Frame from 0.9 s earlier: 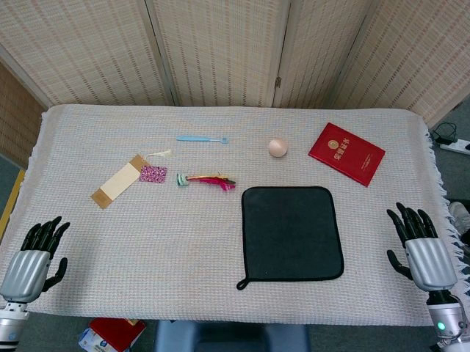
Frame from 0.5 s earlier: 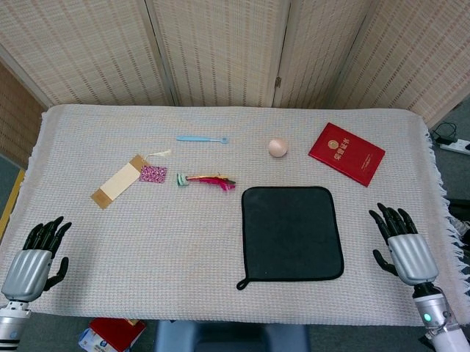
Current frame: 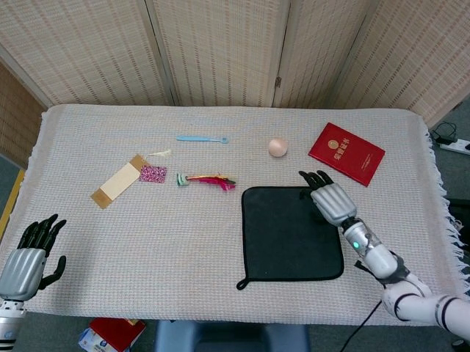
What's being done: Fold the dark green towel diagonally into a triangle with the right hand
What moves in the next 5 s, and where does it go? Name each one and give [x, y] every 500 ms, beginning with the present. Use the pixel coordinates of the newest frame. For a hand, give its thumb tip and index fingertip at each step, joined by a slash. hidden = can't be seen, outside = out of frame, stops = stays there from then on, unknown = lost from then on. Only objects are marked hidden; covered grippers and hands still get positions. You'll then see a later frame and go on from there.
dark green towel with yellow underside: [292, 234] [292, 234] [292, 234] [292, 234] [292, 234] [293, 236] [301, 244] [305, 247] stops
left hand: [63, 257]/[65, 221] [54, 253]/[53, 216] [47, 252]/[46, 216] [44, 252]/[42, 215] [45, 253]/[43, 215] [48, 254]/[47, 217] [54, 255]/[54, 219] [57, 257]/[57, 220] stops
right hand: [301, 197]/[300, 172] [255, 183]/[252, 160] [243, 188]/[240, 164] [243, 191]/[236, 162] [247, 192]/[237, 160] [263, 210]/[252, 176] [305, 250]/[290, 214] [327, 268]/[312, 231] [338, 273]/[325, 235] [339, 277]/[323, 252] [346, 276]/[333, 238]

